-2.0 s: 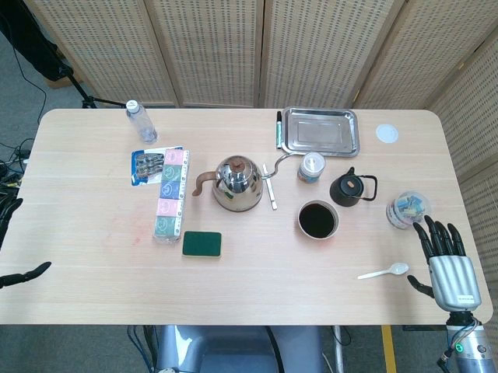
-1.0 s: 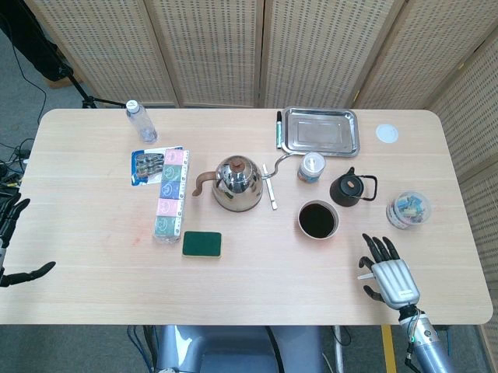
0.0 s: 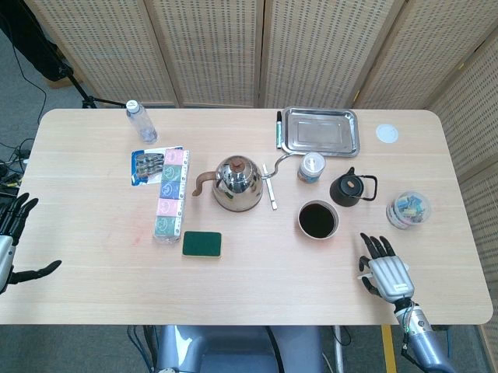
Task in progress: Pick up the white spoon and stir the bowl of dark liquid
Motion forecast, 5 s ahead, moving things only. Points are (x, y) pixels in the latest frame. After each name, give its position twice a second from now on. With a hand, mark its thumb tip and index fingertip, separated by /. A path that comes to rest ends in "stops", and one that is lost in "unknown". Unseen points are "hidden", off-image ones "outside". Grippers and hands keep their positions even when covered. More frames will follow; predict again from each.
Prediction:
white plastic spoon: (385, 271) (385, 271) (385, 271) (385, 271) (384, 268) (384, 269) (377, 264) (371, 248) (337, 225) (308, 224) (298, 223)
right robot hand: (363, 278)/(362, 270) (363, 283)/(361, 275) (363, 281)/(360, 275) (363, 279)/(362, 273) (365, 278)/(363, 273) (365, 278)/(363, 273) (360, 272)/(359, 267) (357, 253)/(356, 246) (328, 232)/(327, 225) (297, 227)/(296, 221) (288, 227)/(287, 220)

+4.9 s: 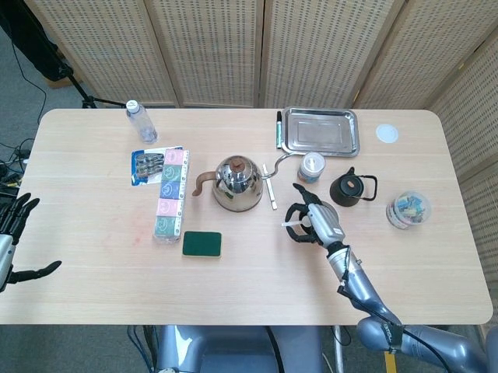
white plastic spoon: (298, 223) (299, 222) (305, 218) (312, 216) (308, 217) (307, 216) (313, 225) (302, 218) (308, 223) (306, 226) (310, 216)
right robot hand: (288, 227)/(286, 221) (290, 225)/(289, 219) (295, 220)/(295, 214) (302, 217)/(302, 211) (298, 219)/(298, 212) (297, 217)/(297, 211) (302, 228)/(301, 222) (293, 217)/(293, 211) (299, 223)/(299, 216) (299, 225)/(298, 219) (302, 216)/(301, 209)

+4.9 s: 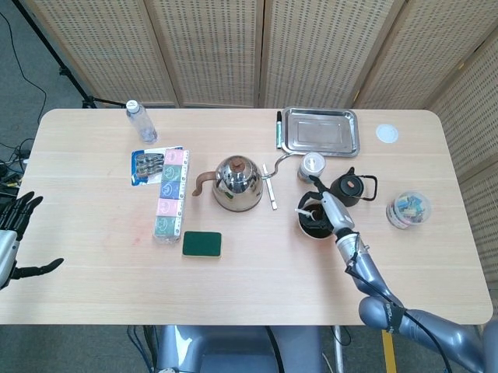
white plastic spoon: (309, 214) (317, 225) (309, 215) (317, 217) (307, 219) (313, 219) (315, 222) (317, 220) (322, 219) (322, 224) (321, 225)
right robot hand: (300, 214)/(300, 207) (308, 223)/(308, 217) (300, 215)/(300, 210) (309, 216)/(309, 210) (299, 219)/(299, 213) (306, 219)/(306, 212) (308, 223)/(307, 216) (310, 220)/(310, 214) (315, 219)/(316, 212) (315, 229)/(320, 208) (318, 236)/(331, 193)

